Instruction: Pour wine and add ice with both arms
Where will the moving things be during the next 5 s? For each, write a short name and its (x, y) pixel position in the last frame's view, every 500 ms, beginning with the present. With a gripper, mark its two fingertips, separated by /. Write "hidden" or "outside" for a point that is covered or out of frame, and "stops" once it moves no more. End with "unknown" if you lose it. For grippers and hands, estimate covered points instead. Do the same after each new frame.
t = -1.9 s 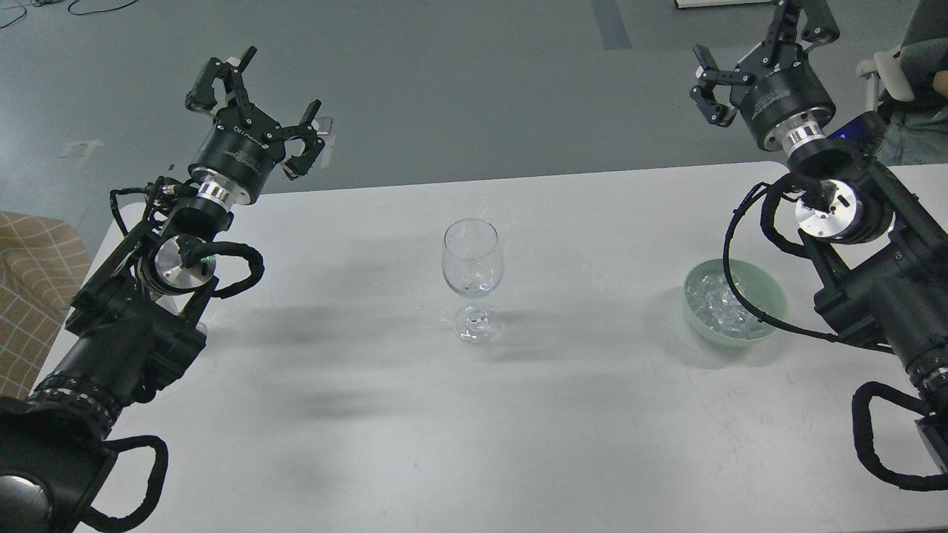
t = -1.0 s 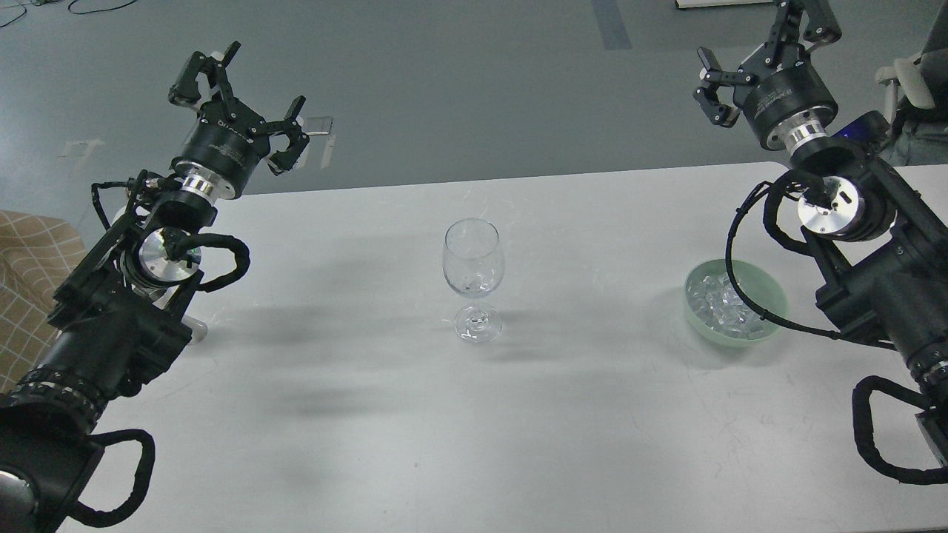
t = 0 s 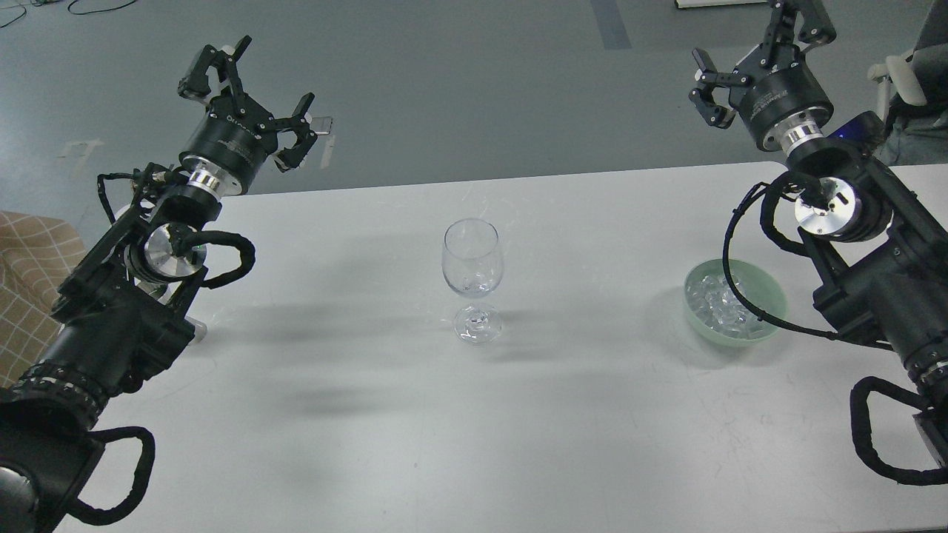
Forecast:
robot's left gripper: (249, 42)/(307, 93) (255, 44)/(313, 97) (249, 30)/(308, 88) (85, 63)/(166, 121) outside/(62, 263) (36, 361)/(124, 373) (116, 349)/(191, 356) (125, 343)/(197, 346) (142, 328)/(210, 331) (146, 318)/(212, 321) (145, 307)/(210, 310)
robot's right gripper: outside/(700, 52) outside/(704, 53) outside/(717, 48) outside/(716, 47) outside/(714, 55) (764, 1)/(706, 62) (763, 2)/(705, 63) (766, 4)/(709, 65) stops

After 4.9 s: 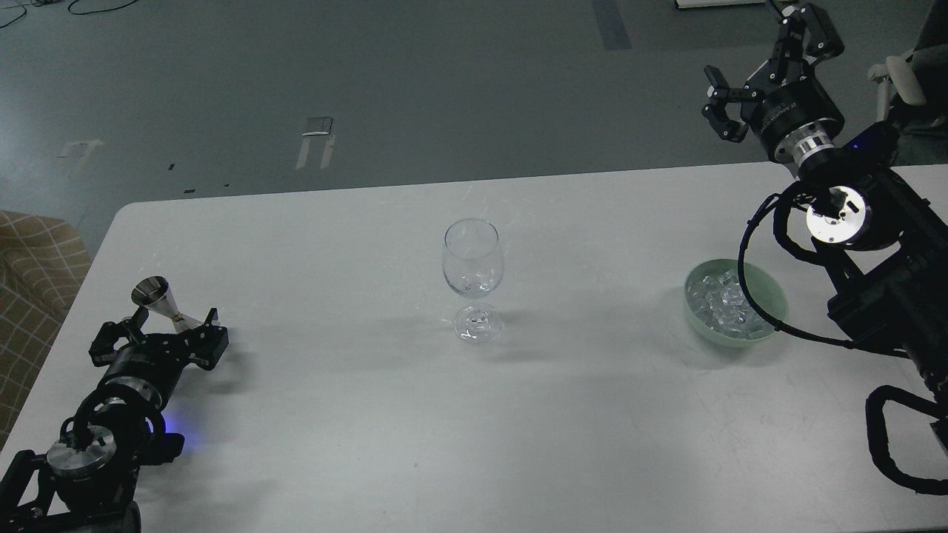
steel jigger: (169, 309) (169, 309) (169, 309) (169, 309) (169, 309) (171, 306) (173, 302) (174, 297) (172, 280) (190, 244) (240, 216)
robot's left gripper: (145, 309)/(210, 311) (148, 300)/(209, 303) (163, 297)/(206, 300) (158, 298)/(197, 300) (162, 292)/(194, 293) (164, 291)/(192, 293) (169, 288)/(188, 288) (174, 284)/(183, 284) (171, 269)/(180, 270) (188, 225)/(197, 226) (244, 192)/(252, 195)

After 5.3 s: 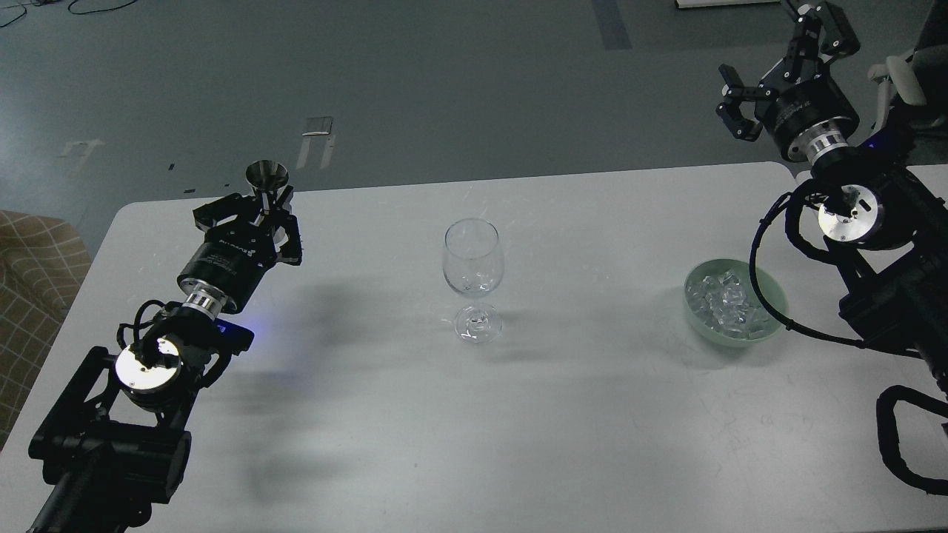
steel jigger: (268, 200) (315, 198) (339, 197) (366, 199) (379, 198) (391, 197) (402, 199) (409, 205) (413, 209) (413, 205) (415, 196)
robot's left gripper: (281, 182)/(289, 185) (329, 182)/(336, 186) (350, 181)/(356, 186) (378, 184)/(383, 189) (394, 175)/(400, 181) (407, 179)/(412, 185) (414, 180)/(418, 186) (417, 182)/(421, 187) (426, 191)/(429, 197) (424, 186)/(426, 192) (425, 177)/(428, 183)

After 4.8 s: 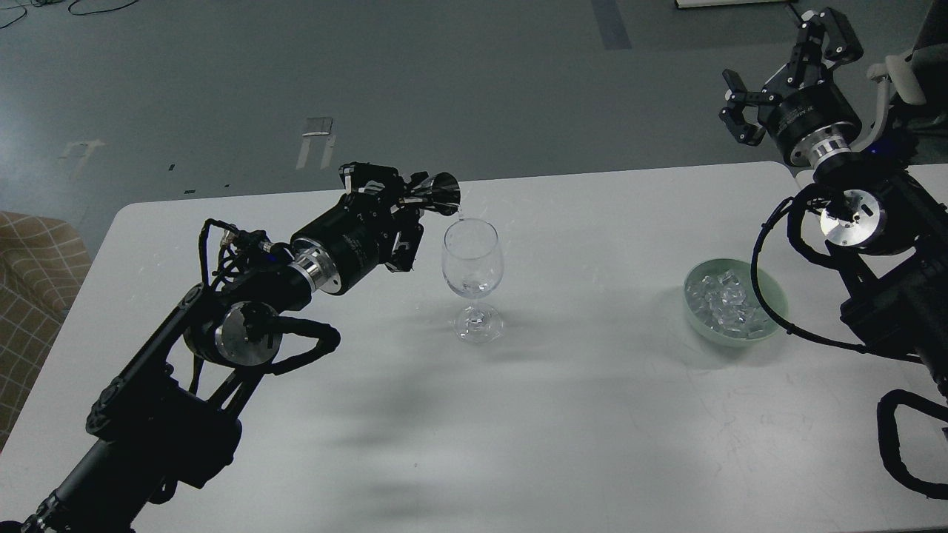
steel jigger: (415, 197) (415, 194) (415, 182) (409, 172) (411, 167) (418, 166) (418, 166) (354, 125) (231, 78) (205, 168) (203, 227)
robot's left gripper: (425, 178)/(427, 184) (424, 173)/(426, 179) (425, 160)/(427, 166) (414, 145)/(416, 152) (418, 137)/(418, 144) (425, 132)/(424, 138) (428, 137)/(427, 143) (358, 97)/(363, 105) (226, 58)/(237, 62) (209, 157)/(221, 159) (206, 215)/(221, 216)

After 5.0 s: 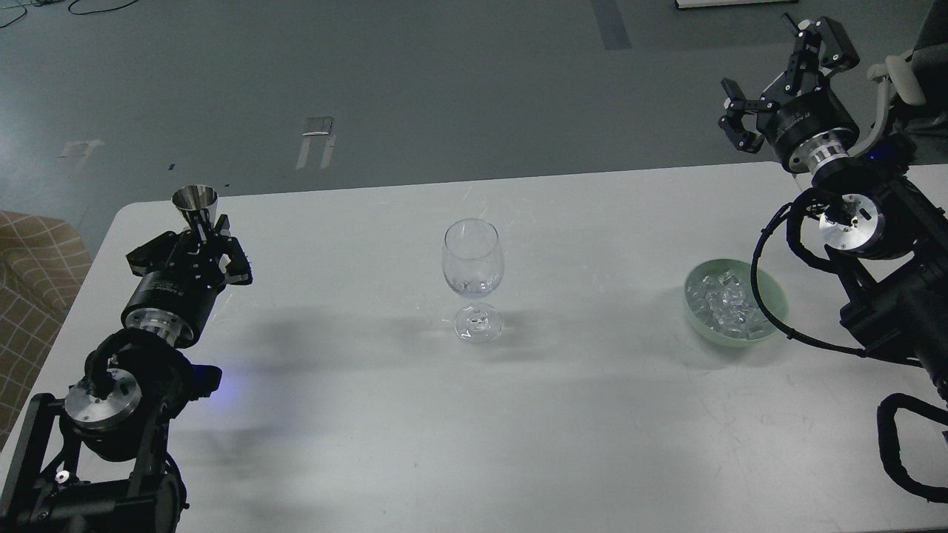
steel jigger: (203, 228) (209, 265) (212, 282) (214, 295) (216, 301) stops
robot's left gripper: (206, 216)/(221, 217) (210, 250)/(228, 251) (210, 265)/(229, 266) (210, 276)/(231, 277) (208, 278)/(235, 280) (208, 279)/(235, 281) (203, 280)/(242, 283) (185, 284)/(248, 289) (178, 289)/(243, 295) (167, 300)/(233, 307) (146, 324)/(214, 333)

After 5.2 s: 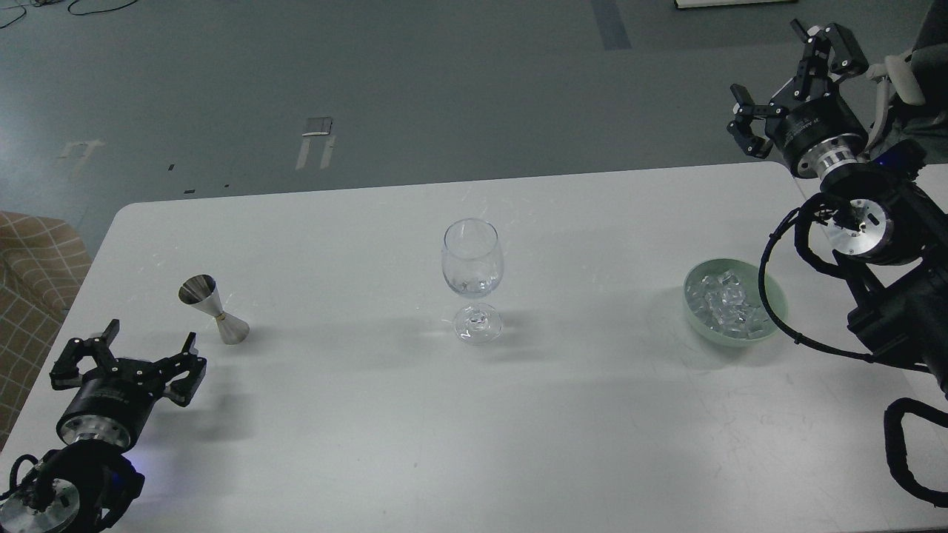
robot's left gripper: (121, 324)/(192, 336) outside/(57, 293) outside (41, 38)/(105, 97) (159, 36)/(196, 97) (190, 29)/(232, 88) (233, 33)/(273, 90) (241, 32)/(281, 90) stops
robot's right gripper: (794, 28)/(737, 87) (801, 27)/(743, 86) (805, 20)/(747, 80) (803, 20)/(745, 80) (790, 22)/(745, 86) (912, 9)/(898, 82) outside (811, 199)/(872, 201) (740, 289)/(795, 280) (723, 296)/(764, 291) (721, 304)/(758, 300)

